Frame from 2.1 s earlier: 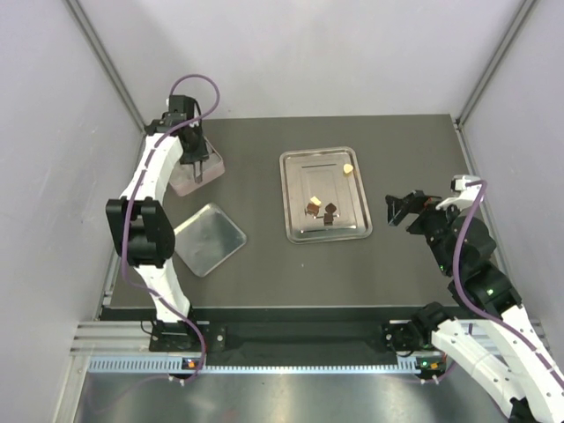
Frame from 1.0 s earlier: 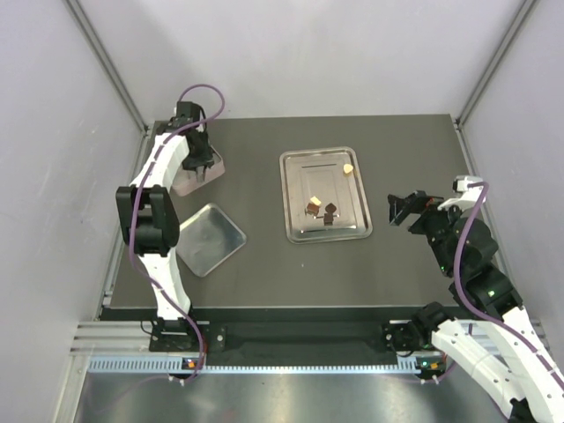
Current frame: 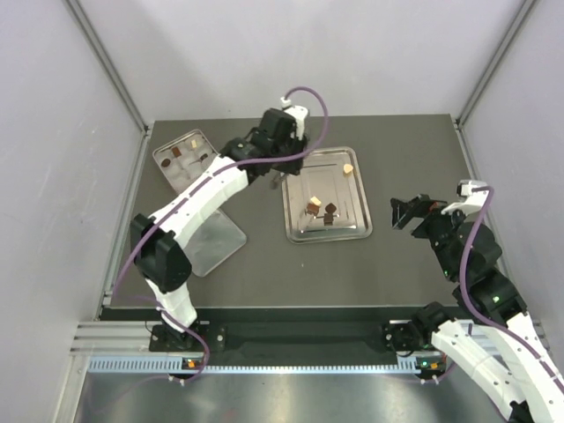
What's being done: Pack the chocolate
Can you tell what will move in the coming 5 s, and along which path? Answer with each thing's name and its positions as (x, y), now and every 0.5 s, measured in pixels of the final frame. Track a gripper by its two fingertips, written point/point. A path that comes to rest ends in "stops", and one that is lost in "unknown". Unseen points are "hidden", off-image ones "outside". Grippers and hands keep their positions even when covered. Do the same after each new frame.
metal tongs: (291, 166) (327, 188) (333, 188) (333, 188) (331, 186) (303, 171) (212, 155) (188, 168) (187, 172) (187, 166) (214, 169)
robot's left gripper: (288, 161)/(301, 165) (317, 191)/(328, 197) (323, 188)/(334, 194) (325, 188)/(334, 192) (324, 187)/(332, 191) (304, 166)/(313, 168) (206, 159)/(215, 157) (185, 174)/(193, 171) (185, 180)/(193, 177) (181, 173)/(191, 170) (180, 170)/(192, 167)
robot's right gripper: (394, 198)/(427, 202) (399, 198)/(433, 203) (400, 198)/(435, 203) (403, 198)/(439, 202) (403, 198)/(438, 202) (401, 198)/(435, 203) stops

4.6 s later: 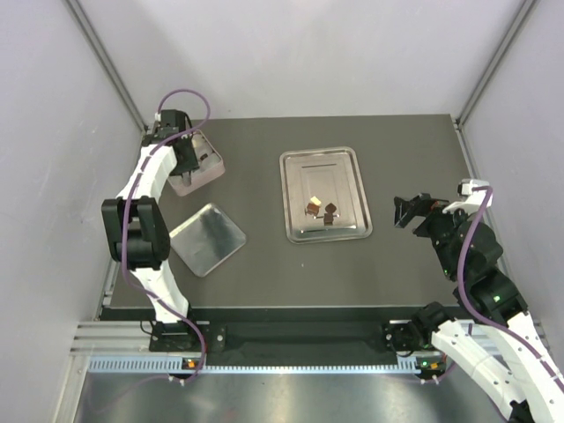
metal tongs: (187, 164) (225, 171) (264, 178) (282, 194) (293, 212) (297, 221) (297, 218) (267, 186) (218, 171) (176, 168) (176, 170)
robot's left gripper: (181, 174)/(192, 171) (182, 168)/(194, 165) (252, 167)/(265, 168) (283, 212)/(297, 218) (286, 219)/(301, 225) (288, 223)/(301, 228) (288, 222)/(299, 226) (277, 198)/(287, 201) (189, 172)/(199, 169) (169, 180)/(180, 176) (170, 185)/(181, 181)
robot's right gripper: (397, 196)/(432, 201) (397, 196)/(432, 201) (396, 201)/(432, 204) (401, 206)/(437, 211) (405, 205)/(441, 211) (406, 205)/(442, 211) (405, 204)/(442, 210) (407, 204)/(444, 210) (404, 205)/(440, 210) (399, 203)/(434, 206) (397, 199)/(432, 202)

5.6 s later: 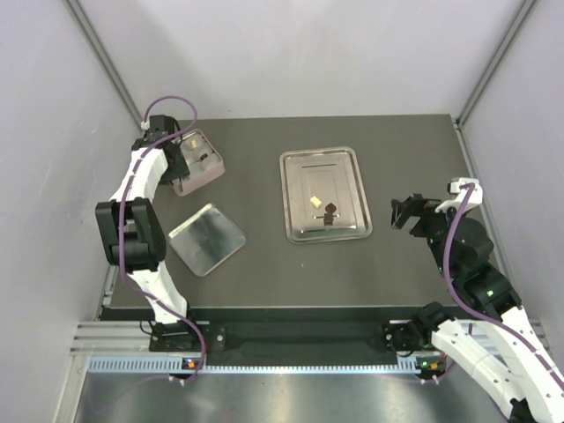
metal tongs: (176, 172) (202, 173) (260, 186) (296, 198) (301, 208) (301, 212) (297, 217) (296, 218) (294, 214) (275, 193) (225, 171)
robot's left gripper: (169, 183)/(181, 178) (170, 172)/(183, 167) (244, 174)/(257, 174) (289, 200)/(303, 206) (291, 208)/(305, 215) (291, 212)/(304, 219) (289, 217)/(302, 224) (290, 219)/(301, 225) (288, 219)/(298, 224) (284, 197)/(293, 200) (210, 167)/(220, 166)

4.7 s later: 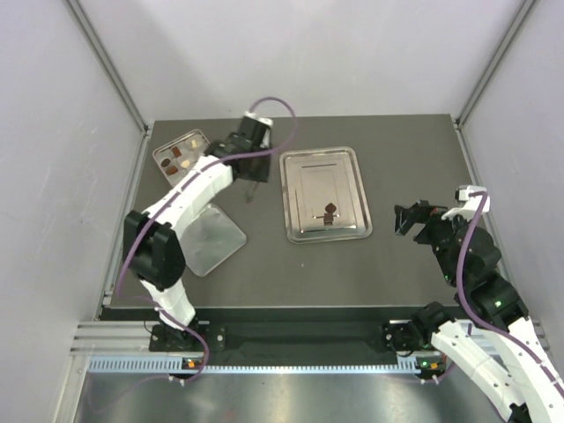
metal tongs: (257, 175) (201, 168) (203, 177) (205, 180) (207, 179) (216, 165) (274, 185) (300, 210) (314, 225) (312, 228) (295, 209)
robot's left gripper: (255, 176)/(265, 178) (197, 167)/(207, 165) (201, 177)/(210, 175) (203, 180)/(213, 178) (202, 181)/(215, 178) (209, 170)/(224, 169) (292, 205)/(305, 211) (305, 226)/(318, 234) (303, 229)/(317, 236) (304, 232)/(314, 238) (290, 212)/(299, 217)

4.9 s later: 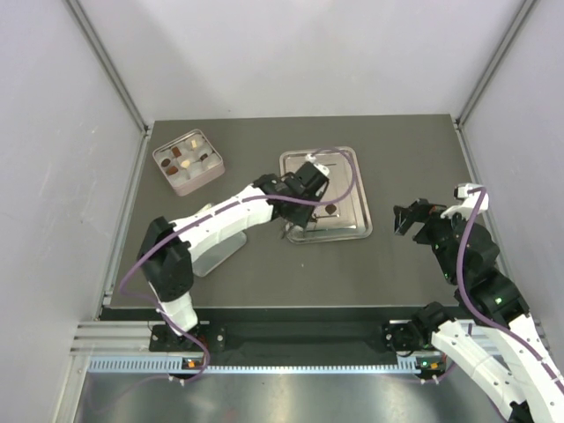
metal tongs: (304, 212) (222, 181) (197, 174) (196, 176) (196, 171) (261, 175) (301, 194) (312, 212) (309, 222) (299, 213) (279, 182)
leaf-shaped dark chocolate: (330, 208) (330, 208) (330, 208) (330, 208) (330, 208) (330, 208) (330, 208) (330, 208) (329, 207) (322, 199) (314, 186)
robot's left gripper: (293, 216)/(302, 220) (208, 175)/(218, 174) (191, 180)/(201, 178) (190, 184)/(201, 181) (189, 179)/(203, 176) (253, 178)/(267, 179) (302, 196)/(317, 203) (305, 214)/(318, 221) (302, 226)/(313, 231) (298, 210)/(306, 214) (266, 182)/(276, 184)

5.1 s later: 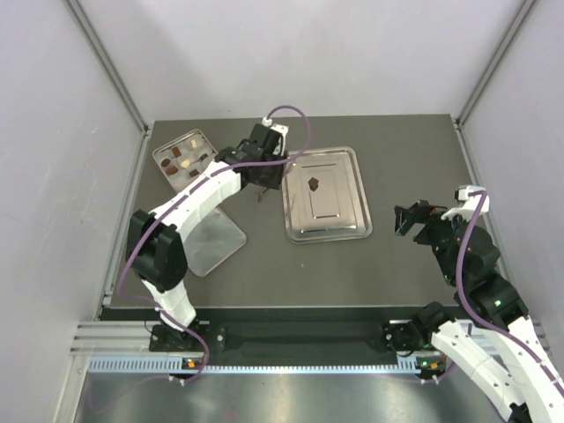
metal tongs: (276, 177) (290, 185) (295, 190) (293, 193) (280, 184) (202, 165) (182, 177) (182, 183) (182, 182) (190, 179) (224, 176)
robot's left gripper: (270, 182)/(280, 184) (283, 188)/(294, 192) (287, 194)/(298, 199) (288, 196)/(298, 201) (279, 186)/(287, 189) (195, 168)/(204, 167) (181, 189)/(190, 186) (177, 190)/(187, 187) (176, 190)/(187, 187) (180, 184)/(192, 181) (234, 181)/(246, 180)

